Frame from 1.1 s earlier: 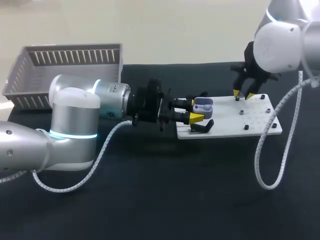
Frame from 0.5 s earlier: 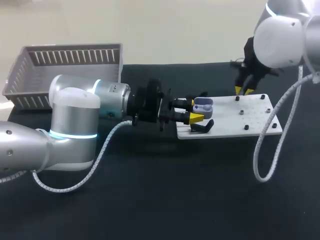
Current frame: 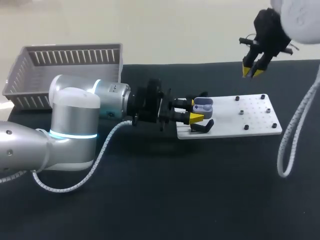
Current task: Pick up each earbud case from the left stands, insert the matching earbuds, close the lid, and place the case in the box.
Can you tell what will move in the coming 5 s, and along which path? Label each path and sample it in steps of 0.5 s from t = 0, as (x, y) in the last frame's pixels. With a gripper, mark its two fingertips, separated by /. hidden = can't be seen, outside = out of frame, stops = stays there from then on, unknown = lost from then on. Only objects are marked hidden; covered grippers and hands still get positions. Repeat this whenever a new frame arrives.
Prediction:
purple earbud: (249, 74) (236, 76) (232, 77) (214, 89) (205, 97) (203, 102) (201, 104) (201, 104) (201, 104) (201, 105) (199, 106)
robot's right gripper: (246, 75)/(251, 76) (233, 78)/(239, 78) (229, 79)/(235, 78) (210, 90)/(216, 89) (202, 101)/(208, 99) (200, 102)/(206, 100) (198, 105)/(204, 103) (198, 105)/(203, 103) (198, 105)/(204, 103) (197, 106)/(203, 104) (189, 99)/(208, 94)

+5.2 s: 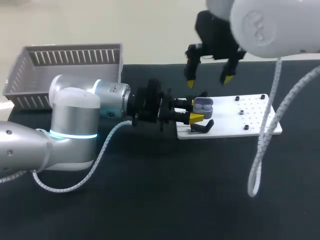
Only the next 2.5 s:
purple earbud case: (203, 108) (203, 108) (201, 108) (198, 107) (194, 107) (155, 89)
robot's left gripper: (204, 110)/(203, 118) (204, 110)/(203, 118) (204, 110)/(203, 118) (204, 110)/(203, 118) (195, 106)/(195, 114) (158, 90)/(159, 99)
robot's right gripper: (193, 86)/(222, 83) (211, 88)/(243, 89) (208, 98)/(240, 99) (205, 87)/(237, 87) (209, 85)/(240, 76) (213, 84)/(245, 78)

